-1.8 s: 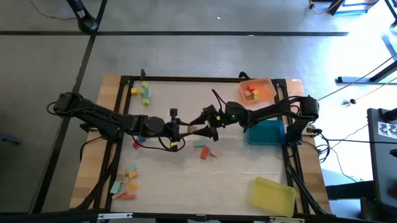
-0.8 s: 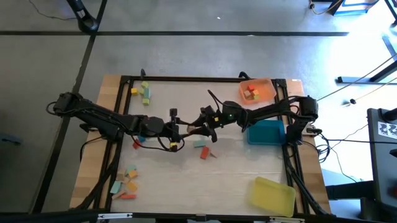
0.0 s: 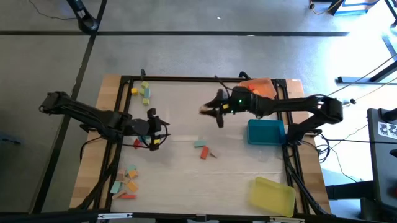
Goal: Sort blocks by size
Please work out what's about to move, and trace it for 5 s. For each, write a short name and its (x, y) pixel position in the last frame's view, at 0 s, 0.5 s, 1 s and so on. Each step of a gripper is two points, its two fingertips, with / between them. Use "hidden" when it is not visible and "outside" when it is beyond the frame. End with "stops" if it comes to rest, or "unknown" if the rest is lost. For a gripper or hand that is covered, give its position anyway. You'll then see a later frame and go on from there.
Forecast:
natural wooden cube: (203, 110) hidden hidden hidden hidden hidden (251, 94) stops
robot's left gripper: (169, 125)/(170, 134) (169, 124)/(171, 132) (171, 118)/(173, 126) (173, 114)/(176, 122) (174, 114)/(176, 122) (172, 112)/(174, 120) (149, 123)/(154, 129) (152, 129)/(155, 136) (156, 133)/(159, 139) (164, 132)/(165, 140) (166, 132)/(164, 140)
robot's right gripper: (202, 111)/(203, 107) (238, 87)/(242, 84) (252, 81)/(256, 79) (252, 88)/(256, 86) (249, 91)/(257, 86) (221, 111)/(225, 101) (213, 130)/(214, 119) stops

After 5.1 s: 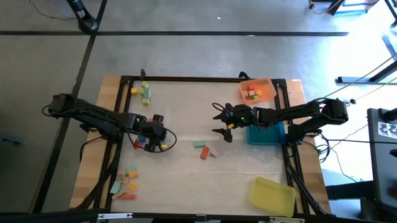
light teal cube: hidden hidden (181, 131) (185, 128) (187, 128) (187, 130) (187, 131) (189, 131) (195, 125) hidden hidden
robot's left gripper: (165, 132)/(163, 140) (166, 134)/(164, 141) (175, 133)/(174, 138) (187, 125)/(187, 131) (188, 127)/(188, 132) (189, 129)/(188, 134) (189, 129)/(188, 134) (188, 130)/(188, 135) (183, 122)/(183, 131) (162, 111)/(166, 117) (162, 111)/(166, 117)
robot's right gripper: (212, 130)/(213, 119) (212, 130)/(213, 119) (211, 129)/(212, 118) (207, 130)/(206, 117) (199, 133)/(197, 122) (189, 135)/(185, 124) (188, 134)/(184, 126) (186, 134)/(184, 130) (188, 129)/(187, 125) (222, 98)/(223, 93) (249, 88)/(253, 85)

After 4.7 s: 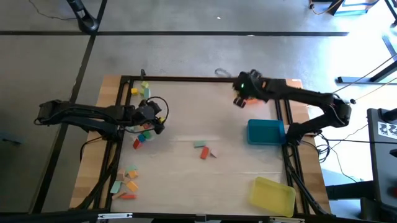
blue cube: hidden hidden hidden hidden hidden hidden hidden (181, 118) (189, 119) (195, 123) (197, 125)
robot's left gripper: (162, 111)/(166, 117) (162, 111)/(166, 117) (157, 115)/(162, 121) (153, 119)/(158, 125) (152, 121)/(157, 126) (155, 123)/(158, 127) (165, 120)/(167, 124) (182, 114)/(184, 118) (192, 120)/(193, 124) (198, 122)/(198, 127) (200, 125)/(199, 129)
robot's right gripper: (239, 89)/(242, 85) (250, 89)/(254, 86) (245, 95)/(252, 89) (232, 106)/(237, 97) (231, 107)/(236, 98) (229, 106)/(234, 97) (216, 112)/(219, 103) (199, 123)/(199, 110) (197, 128)/(198, 115) (192, 129)/(194, 117) (190, 127)/(191, 117)

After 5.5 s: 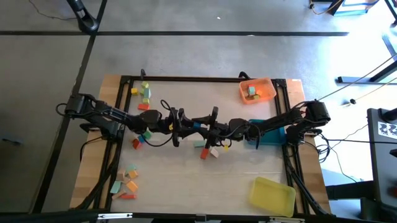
blue cube: (197, 125) (207, 116) (217, 107) hidden hidden hidden hidden hidden hidden hidden hidden
robot's left gripper: (200, 125)/(199, 130) (199, 123)/(198, 131) (187, 116)/(189, 124) (179, 116)/(182, 124) (179, 116)/(182, 124) (179, 116)/(182, 124) (176, 118)/(179, 126) (160, 121)/(164, 128) (148, 126)/(153, 132) (145, 129)/(151, 135) (143, 132)/(149, 137)
robot's right gripper: (191, 127)/(192, 121) (192, 125)/(193, 119) (209, 110)/(211, 104) (238, 83)/(241, 78) (248, 86)/(252, 83) (247, 88)/(252, 86) (242, 90)/(249, 85) (229, 105)/(233, 97) (226, 113)/(229, 105) stops

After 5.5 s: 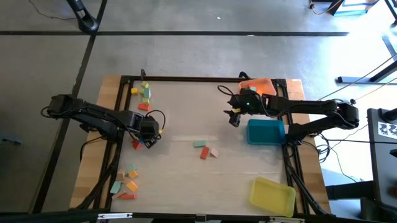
green cube: hidden hidden (187, 126) (195, 127) (197, 125) (198, 126) (198, 126) (198, 127) (202, 121) (228, 97) hidden
robot's left gripper: (147, 134)/(149, 137) (171, 130)/(172, 134) (188, 125)/(189, 129) (196, 126)/(197, 131) (198, 122)/(198, 127) (199, 124)/(199, 129) (199, 124)/(199, 129) (199, 124)/(199, 129) (189, 119)/(189, 127) (167, 114)/(171, 121) (167, 114)/(171, 121)
robot's right gripper: (224, 111)/(228, 103) (217, 119)/(218, 110) (204, 129)/(203, 119) (198, 132)/(198, 122) (197, 132)/(198, 122) (194, 131)/(195, 121) (194, 131)/(195, 122) (194, 129)/(195, 123) (197, 124)/(198, 118) (224, 97)/(227, 92) (247, 85)/(251, 81)

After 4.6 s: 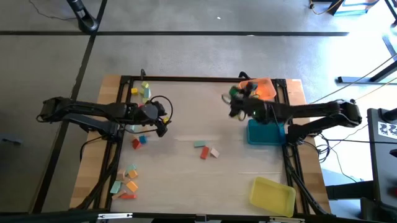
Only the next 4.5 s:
green cube: (234, 91) hidden hidden hidden hidden hidden hidden hidden hidden (254, 88)
blue cube: (143, 139) (143, 139) (143, 139) hidden hidden hidden hidden hidden hidden (181, 126)
robot's left gripper: (167, 114)/(171, 121) (167, 114)/(171, 121) (167, 114)/(171, 121) (165, 118)/(168, 125) (150, 130)/(154, 136) (144, 134)/(146, 141) (140, 135)/(142, 142) (140, 137)/(141, 141) (157, 130)/(158, 134) (183, 124)/(183, 129)
robot's right gripper: (230, 92)/(233, 87) (250, 85)/(254, 82) (254, 86)/(260, 82) (244, 90)/(252, 84) (236, 96)/(242, 89) (236, 96)/(242, 89) (236, 96)/(242, 89) (236, 96)/(242, 89) (223, 109)/(226, 100) (209, 121)/(210, 113)

